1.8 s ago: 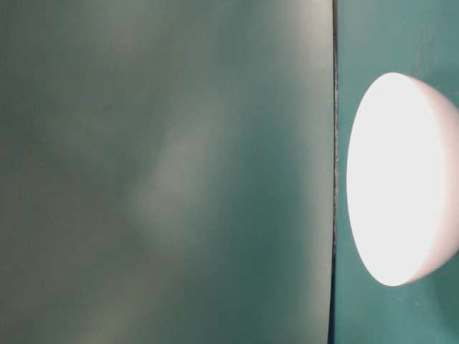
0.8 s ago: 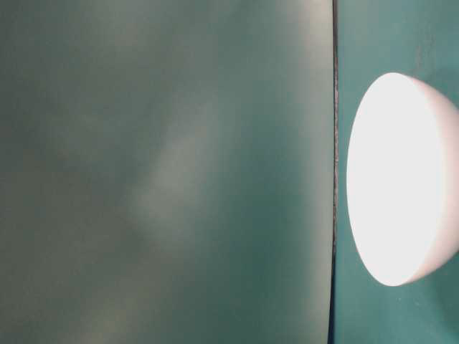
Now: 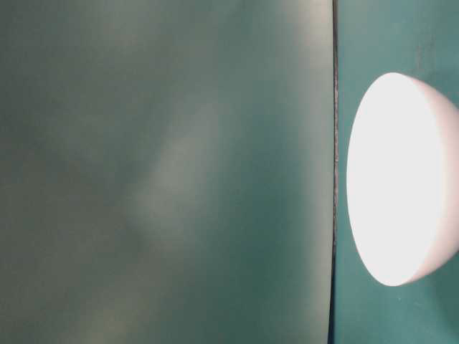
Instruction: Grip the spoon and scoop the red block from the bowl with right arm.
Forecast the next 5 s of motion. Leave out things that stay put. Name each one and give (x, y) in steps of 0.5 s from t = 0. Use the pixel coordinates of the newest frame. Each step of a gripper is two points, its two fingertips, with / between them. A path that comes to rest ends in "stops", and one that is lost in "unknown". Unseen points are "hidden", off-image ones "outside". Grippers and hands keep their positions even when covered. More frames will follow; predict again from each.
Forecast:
red plastic spoon: hidden hidden hidden hidden hidden hidden (400, 20) (283, 56) (153, 95) (121, 132) (128, 169)
robot's right gripper: outside outside outside outside outside outside outside outside outside (36, 35)/(60, 41) (67, 92)/(100, 92)

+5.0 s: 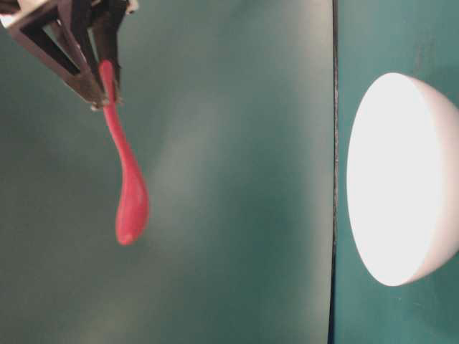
red plastic spoon: (128, 172) (187, 153) (245, 134) (305, 114) (366, 92) (387, 87) (393, 110) (394, 130) (394, 148) (394, 165) (389, 173)
red block: hidden hidden hidden hidden hidden hidden hidden hidden hidden (418, 230) (412, 242)
white bowl: (406, 179) (406, 179) (406, 179) (406, 179) (406, 179) (406, 179) (406, 179) (406, 180) (406, 181) (406, 182) (403, 191)
robot's right gripper: (72, 97)/(106, 96) (107, 109)/(154, 104) (138, 103)/(188, 88) (240, 44)/(266, 31) (276, 62)/(285, 57) (305, 71)/(305, 67) (324, 95)/(319, 89) (330, 115)/(325, 108) (337, 134)/(330, 124) (335, 137)/(327, 128) (335, 147)/(326, 137)

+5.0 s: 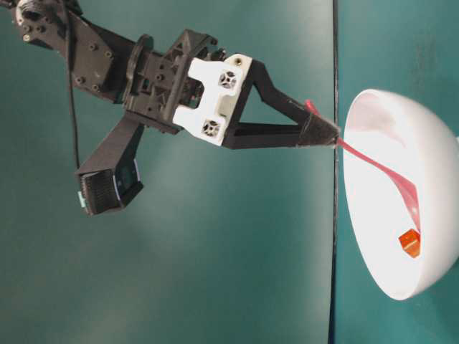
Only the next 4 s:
red plastic spoon: (389, 173) (398, 170) (400, 166) (402, 162) (384, 163) (330, 168) (253, 158) (229, 151) (225, 149)
red block: (412, 243) (410, 235) (412, 226) (413, 217) (393, 217) (334, 226) (252, 221) (229, 215) (224, 213)
white bowl: (402, 192) (407, 182) stops
robot's right gripper: (333, 147)/(324, 138) (343, 131)/(333, 123) (363, 123)/(350, 117) (374, 97)/(360, 94) (346, 105)/(337, 101) (293, 105)/(292, 102) (205, 87)/(216, 88) (165, 73)/(182, 77) (167, 72)/(184, 76)

